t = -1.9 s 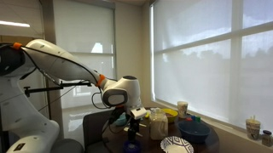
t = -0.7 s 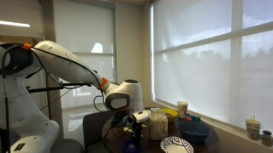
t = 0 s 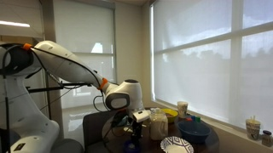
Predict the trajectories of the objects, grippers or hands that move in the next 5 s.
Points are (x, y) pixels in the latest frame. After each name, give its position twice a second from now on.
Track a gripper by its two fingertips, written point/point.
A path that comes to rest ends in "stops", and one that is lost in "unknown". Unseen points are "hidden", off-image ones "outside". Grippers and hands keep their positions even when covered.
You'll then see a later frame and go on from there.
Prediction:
small dark blue bowl: (132, 147) (132, 147) (135, 148) (137, 148) (139, 142) (139, 140) (140, 138) (142, 130) (144, 116) (145, 111) (147, 108)
gripper: (137, 146)/(140, 138) (137, 145)/(139, 138) (138, 142)/(139, 141) (139, 141)/(139, 140) (141, 134)/(141, 133) (141, 132)/(141, 132) (142, 130)/(142, 129) (143, 125)/(144, 124) (144, 110)/(144, 109) (145, 105)/(145, 105) (148, 101)/(148, 100)

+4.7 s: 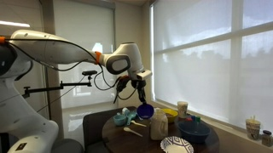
small dark blue bowl: (145, 111) (149, 107) (152, 103) (154, 100) (154, 102) (154, 105) (154, 104) (155, 104) (155, 104) stops
gripper: (145, 105)/(145, 105) (149, 98)/(149, 97) (151, 95)/(151, 94) (154, 93)/(154, 93) (154, 94)/(154, 94) (154, 99)/(154, 98) stops

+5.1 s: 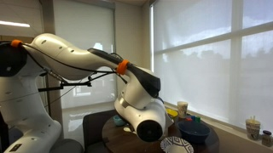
gripper: (155, 99)/(155, 98) (155, 102)/(156, 101) (157, 102)/(157, 101) (159, 99)/(159, 99) (159, 103)/(160, 102) (158, 101)/(158, 101) (157, 102)/(157, 101) (157, 104)/(157, 104) (158, 100)/(159, 99) (157, 105)/(157, 104) (158, 103)/(158, 102)

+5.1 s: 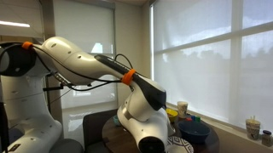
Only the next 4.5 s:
small dark blue bowl: (160, 106) hidden hidden (129, 108) (127, 116) (130, 129) (138, 138) (139, 140) (138, 142) (138, 143)
gripper: (158, 102)/(158, 101) (153, 89)/(153, 89) (143, 87)/(143, 86) (134, 96)/(134, 95) (127, 108)/(127, 107) (130, 122)/(130, 121) (139, 130)/(139, 129) (137, 131)/(136, 128) (140, 123)/(136, 115) (139, 107)/(131, 101)

